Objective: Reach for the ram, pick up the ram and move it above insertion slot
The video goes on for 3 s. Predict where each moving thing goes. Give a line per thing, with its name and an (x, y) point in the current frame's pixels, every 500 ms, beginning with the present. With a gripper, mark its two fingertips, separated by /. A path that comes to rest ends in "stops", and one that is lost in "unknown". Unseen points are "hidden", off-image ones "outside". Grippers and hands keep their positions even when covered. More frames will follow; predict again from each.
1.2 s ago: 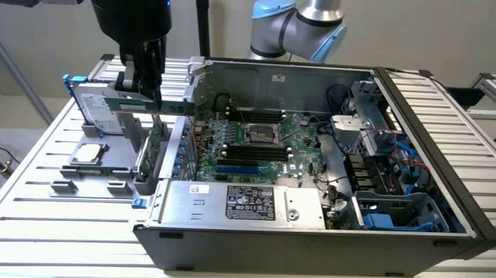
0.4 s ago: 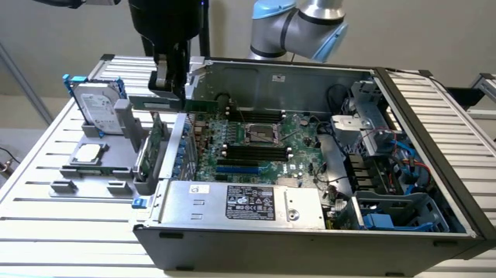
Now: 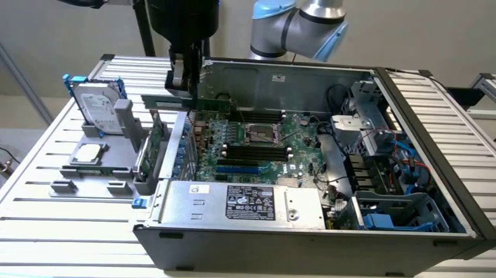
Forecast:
green RAM stick: (186, 103) (198, 102) (210, 100) (222, 98) (231, 95) (240, 93) (250, 90)
gripper: (190, 105)/(190, 106) (204, 104)/(204, 105) (218, 102)/(217, 104) (228, 99)/(228, 101) (238, 97)/(237, 98) (246, 93)/(246, 95) (254, 91)/(254, 92)

